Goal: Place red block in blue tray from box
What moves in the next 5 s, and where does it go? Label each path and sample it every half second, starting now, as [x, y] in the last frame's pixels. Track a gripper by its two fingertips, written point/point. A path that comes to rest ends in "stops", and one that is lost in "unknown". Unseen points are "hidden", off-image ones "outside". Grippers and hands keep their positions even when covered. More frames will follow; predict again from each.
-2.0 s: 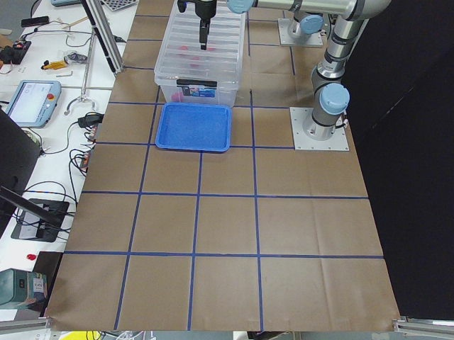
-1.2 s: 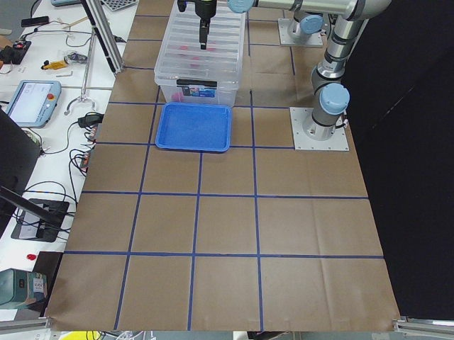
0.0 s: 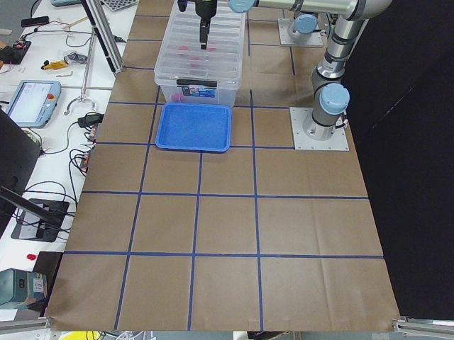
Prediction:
clear plastic box lid: [202, 39] [202, 39] [202, 38] [202, 37] [203, 35] [204, 30] [205, 26] [205, 22] [206, 18] stops
robot's left gripper: [204, 49]/[206, 35] [204, 49]/[206, 35] [204, 49]/[206, 35] [203, 48]/[206, 34] [201, 47]/[204, 33] [202, 47]/[205, 32] [204, 47]/[206, 32] [204, 47]/[207, 33] [204, 48]/[206, 33] [200, 50]/[209, 37] [194, 51]/[210, 41]
robot's right gripper: outside outside [221, 3]/outside [221, 4]/outside [220, 2]/outside outside outside outside outside outside outside

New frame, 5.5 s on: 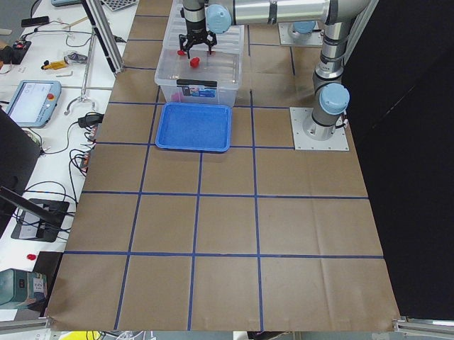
red block: hidden hidden hidden hidden hidden hidden [199, 78] [199, 70] [196, 76] [191, 92] [188, 108]
robot's left gripper: [191, 58]/[210, 54] [193, 70]/[212, 69] [194, 77]/[211, 78] [195, 85]/[212, 85] [195, 89]/[211, 88] [199, 90]/[206, 90] [196, 82]/[203, 82] [196, 70]/[203, 70] [191, 69]/[199, 68] [188, 90]/[196, 89] [184, 112]/[191, 112]

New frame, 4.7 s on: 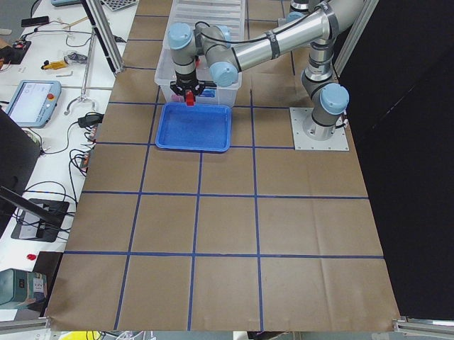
red block: [189, 99] [188, 114] [187, 125] [188, 126] stops
clear plastic box lid: [206, 17] [206, 17] [206, 17] [206, 17] [206, 17] [205, 19] [204, 23] [204, 27] [203, 32] [202, 35] [202, 37]
robot's left gripper: [187, 100]/[194, 100] [183, 118]/[191, 117] [186, 126]/[193, 126] [182, 124]/[198, 122] [184, 102]/[203, 97] [194, 65]/[213, 57] [195, 45]/[210, 33] [191, 44]/[196, 29] [193, 44]/[196, 28] [194, 50]/[197, 34] [196, 52]/[199, 38]
robot's right gripper: outside outside outside outside outside outside outside outside outside [222, 2]/outside [222, 5]/outside

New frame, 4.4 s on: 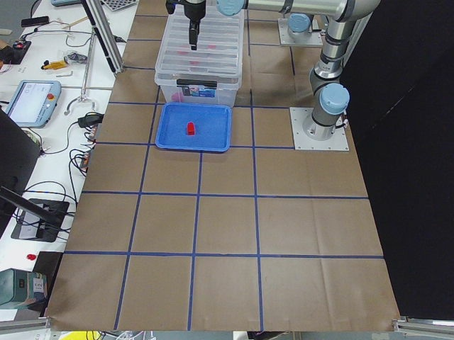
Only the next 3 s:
robot's right gripper: [222, 1]/outside [222, 4]/outside [220, 1]/outside outside outside outside outside

